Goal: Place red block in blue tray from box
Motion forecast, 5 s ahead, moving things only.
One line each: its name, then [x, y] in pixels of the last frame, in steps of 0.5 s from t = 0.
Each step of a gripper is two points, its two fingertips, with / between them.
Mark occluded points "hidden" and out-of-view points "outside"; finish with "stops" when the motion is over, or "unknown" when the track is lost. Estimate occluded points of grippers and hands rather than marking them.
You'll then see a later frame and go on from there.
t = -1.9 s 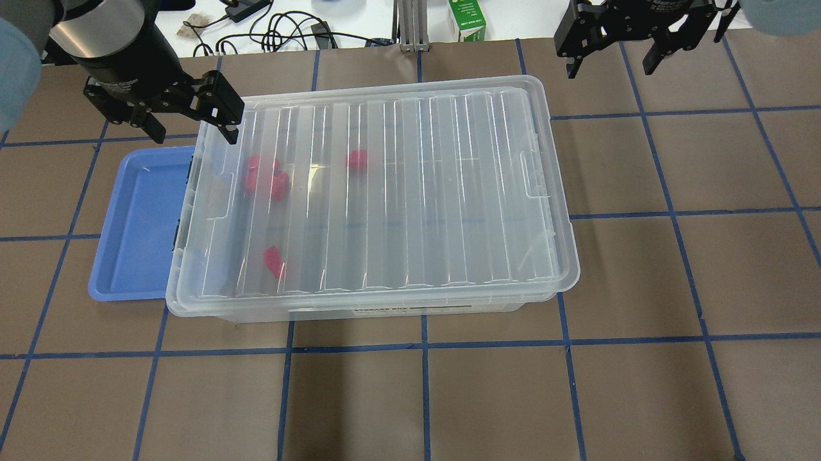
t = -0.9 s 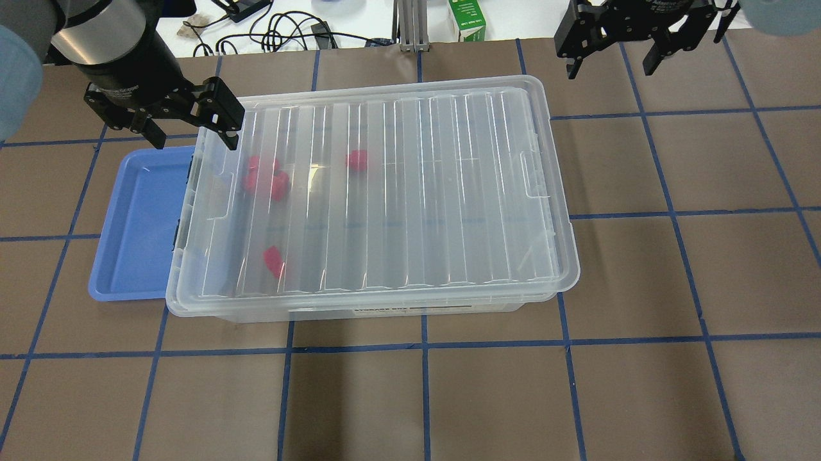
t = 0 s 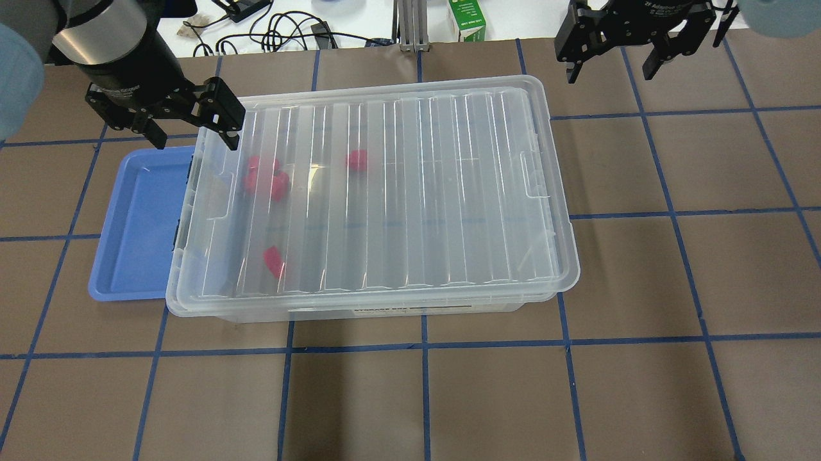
clear plastic lid: [376, 195] [376, 195] [376, 195] [379, 195] [403, 193] [440, 191] [468, 189] [496, 188] [511, 187] stops
robot's left gripper: [167, 144]/[233, 144] [166, 144]/[232, 145] [164, 145]/[230, 145] [165, 146]/[231, 147] [167, 147]/[233, 147] [170, 150]/[236, 149] [190, 173]/[252, 164] [224, 204]/[277, 190] [239, 229]/[288, 213] [248, 254]/[295, 235] [256, 262]/[301, 244]
robot's right gripper: [572, 78]/[641, 75] [553, 108]/[613, 107] [534, 148]/[588, 147] [540, 157]/[594, 154] [567, 157]/[623, 151] [605, 152]/[663, 144] [641, 149]/[700, 141] [673, 150]/[733, 143] [660, 138]/[718, 134] [604, 94]/[665, 95] [544, 91]/[611, 92]

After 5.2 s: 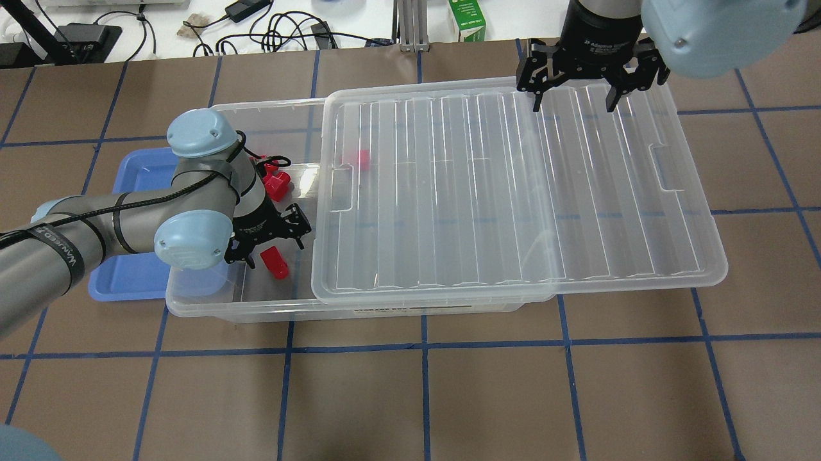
clear plastic lid: [511, 187] [511, 187] [511, 187] [511, 187] [511, 187] [511, 187] [511, 187] [511, 187] [494, 188] [439, 191] [400, 194]
red block: [275, 262] [275, 262] [277, 254] [245, 215] [189, 187] [139, 194] [155, 215] [165, 228] stops
robot's left gripper: [256, 264]/[300, 247] [265, 275]/[299, 262] [275, 262]/[291, 256] [256, 225]/[274, 219] [179, 191]/[199, 188] [136, 203]/[153, 202] [152, 222]/[168, 221] [148, 232]/[168, 231] [119, 206]/[160, 205] [140, 160]/[193, 160] [196, 147]/[258, 151]
robot's right gripper: [539, 105]/[606, 105] [531, 102]/[597, 106] [529, 94]/[596, 98] [532, 94]/[599, 97] [560, 93]/[627, 96] [688, 92]/[759, 92] [730, 141]/[793, 136] [707, 182]/[765, 178] [693, 186]/[749, 183] [634, 183]/[690, 178] [587, 179]/[641, 172]

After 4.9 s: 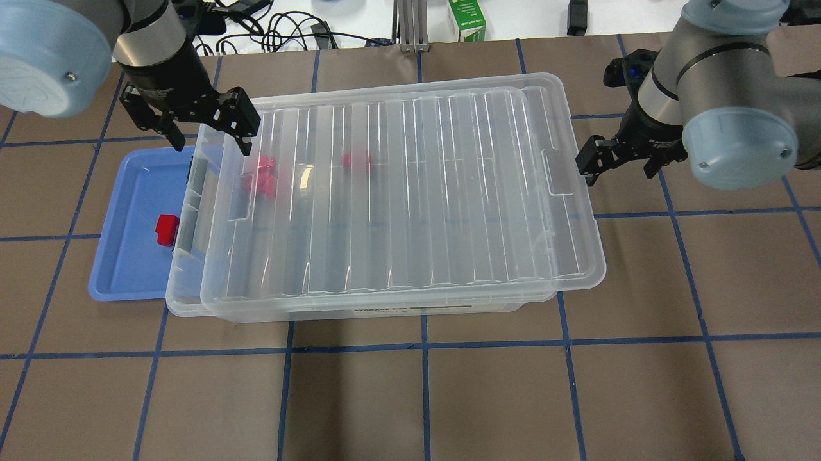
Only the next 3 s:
clear plastic lid: [403, 193] [389, 194] [379, 195] stops
robot's left gripper: [186, 147]/[247, 150] [212, 149]/[275, 154] [186, 153]/[251, 154] stops
robot's right gripper: [591, 179]/[645, 172] [577, 181]/[632, 173] [570, 176]/[625, 167] [585, 132]/[649, 126] [572, 117]/[640, 120] stops

